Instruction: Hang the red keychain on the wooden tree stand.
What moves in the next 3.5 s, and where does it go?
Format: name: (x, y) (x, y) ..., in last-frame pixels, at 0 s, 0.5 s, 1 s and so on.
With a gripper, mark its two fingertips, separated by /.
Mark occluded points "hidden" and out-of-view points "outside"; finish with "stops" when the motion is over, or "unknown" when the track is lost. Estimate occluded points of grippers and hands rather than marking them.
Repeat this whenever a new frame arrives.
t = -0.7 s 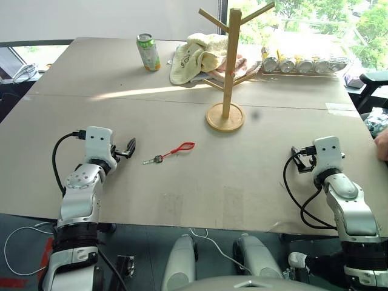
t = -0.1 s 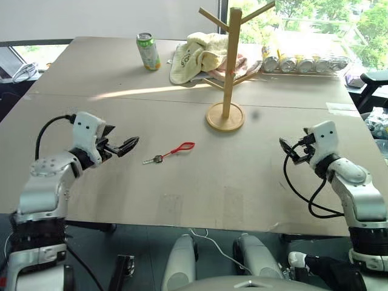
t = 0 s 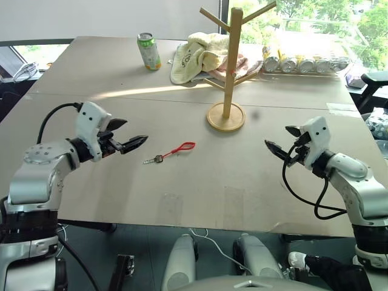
red keychain with key: (170, 153) (170, 153) (171, 153) (173, 148) (186, 119) (204, 87) (212, 86) (220, 85)
left gripper: (148, 136)/(127, 121) (168, 150)/(155, 132) (178, 155)/(173, 143) (178, 147)/(176, 144) (187, 119)/(185, 116) (203, 88)/(201, 84) (210, 87)/(208, 82) (218, 86)/(216, 80)
right gripper: (265, 141)/(285, 127) (247, 154)/(264, 136) (238, 163)/(253, 141) (240, 161)/(256, 139) (243, 139)/(262, 118) (246, 113)/(270, 92) (246, 112)/(271, 90) (246, 110)/(272, 89)

